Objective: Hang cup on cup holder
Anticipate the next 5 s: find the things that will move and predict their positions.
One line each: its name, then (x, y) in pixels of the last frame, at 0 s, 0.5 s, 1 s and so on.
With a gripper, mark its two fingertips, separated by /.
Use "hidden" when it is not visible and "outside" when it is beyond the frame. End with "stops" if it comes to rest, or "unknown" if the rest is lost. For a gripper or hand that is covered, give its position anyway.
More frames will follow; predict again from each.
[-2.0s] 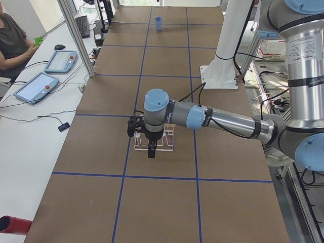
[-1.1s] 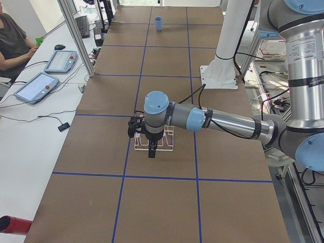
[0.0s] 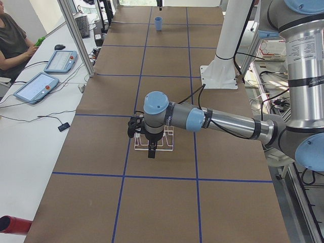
robot's left gripper: (152, 156)/(154, 139) (151, 155)/(154, 139) (150, 153)/(153, 137) (150, 153)/(153, 136) (150, 152)/(153, 136) (150, 152)/(153, 135) (150, 151)/(153, 134) (149, 149)/(152, 133) (143, 136)/(149, 121) (138, 117)/(143, 103) (137, 96)/(140, 81)
robot's right gripper: (160, 11)/(158, 7) (160, 13)/(158, 9) (157, 17)/(155, 13) (156, 19)/(155, 16) (156, 20)/(156, 16) (157, 20)/(157, 17) (158, 20)/(158, 20) (158, 15)/(158, 15) (155, 17)/(155, 17) (153, 22)/(153, 22) (155, 26)/(155, 27)

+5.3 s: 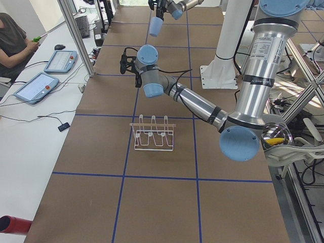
light blue cup: (156, 27) (160, 26) (164, 25) (168, 24) (171, 23) (173, 22) (174, 23) (175, 23) (175, 23) (176, 22) (173, 23)
robot's left gripper: (137, 84)/(139, 69) (144, 72)/(144, 57) (155, 55)/(151, 41) (162, 43)/(156, 31) (168, 39)/(162, 27) (174, 36)/(168, 24) (176, 35)/(170, 24) (177, 34)/(171, 23) stops
robot's right gripper: (157, 26)/(157, 27) (161, 26)/(161, 27) (165, 27)/(166, 28) (170, 26)/(170, 26) (173, 25)/(173, 25) (175, 27)/(175, 27) (176, 27)/(176, 28) (177, 28)/(177, 29) (177, 28)/(178, 30) (175, 21)/(179, 32) (173, 18)/(176, 30)

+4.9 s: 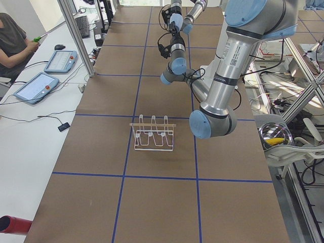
light blue cup: (176, 21) (159, 31) (145, 50) (132, 69) (126, 84) (127, 93) (132, 98) (137, 103) (140, 105) (140, 109) (141, 112)
robot's left gripper: (178, 31)/(173, 22) (163, 39)/(159, 29) (147, 56)/(145, 44) (132, 73)/(132, 60) (125, 87)/(128, 76) (126, 95)/(128, 84) (131, 101)/(133, 91) (137, 104)/(138, 94) (138, 107)/(139, 98) (140, 111)/(141, 101) (139, 113)/(140, 104)
robot's right gripper: (174, 18)/(177, 30) (167, 13)/(169, 25) (158, 12)/(159, 22) (150, 12)/(150, 19) (147, 12)/(147, 15) (148, 13)/(147, 14) (147, 12)/(146, 11) (148, 11)/(147, 8) (151, 9)/(149, 5) (152, 5)/(149, 1) (152, 5)/(149, 1)

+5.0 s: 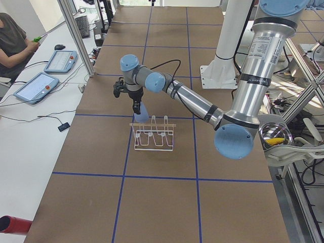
light blue cup: (141, 112) (141, 116) (141, 120) stops
robot's left gripper: (139, 114)/(140, 104) (140, 117)/(141, 108) (140, 121)/(141, 110) (144, 117)/(145, 104) (135, 121)/(139, 107) (126, 143)/(134, 128) (127, 151)/(134, 135) (128, 156)/(135, 140) (126, 158)/(133, 142) (125, 147)/(132, 132) (127, 155)/(132, 139)

